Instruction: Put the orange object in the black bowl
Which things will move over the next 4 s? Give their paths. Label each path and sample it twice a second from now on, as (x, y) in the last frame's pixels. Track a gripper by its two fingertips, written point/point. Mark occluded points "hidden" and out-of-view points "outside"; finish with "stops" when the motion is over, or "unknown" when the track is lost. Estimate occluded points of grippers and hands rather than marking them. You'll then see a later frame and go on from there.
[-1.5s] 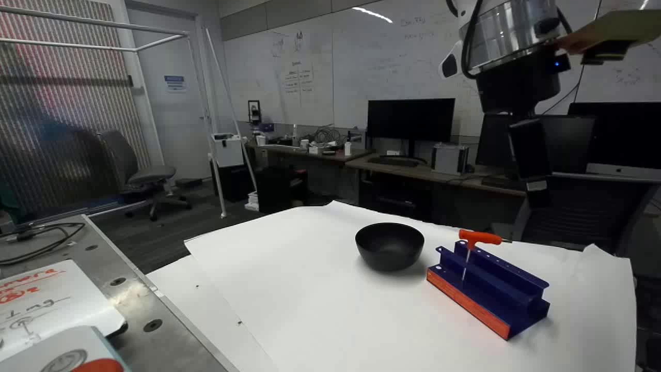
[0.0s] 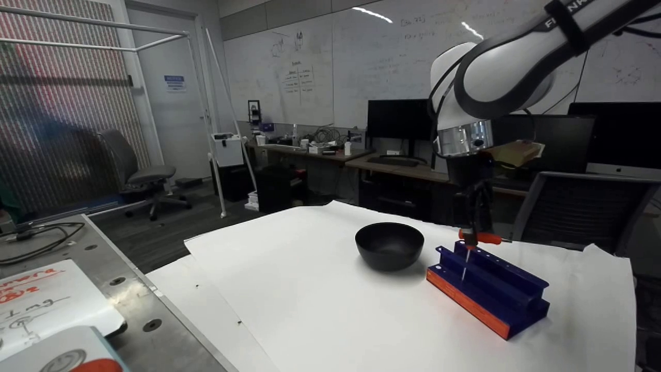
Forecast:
orange T-handle hex key: (478, 241) (479, 242) (481, 230) (481, 187) (454, 208) (426, 229) (415, 247) (423, 255) (424, 256)
black robot gripper: (471, 246)/(479, 228) (474, 249)/(480, 238) (478, 235)/(481, 230) (478, 190)/(482, 185) (449, 209)/(454, 205) (419, 228)/(426, 225) (393, 242)/(408, 233) (378, 243)/(408, 227) (375, 240)/(409, 226)

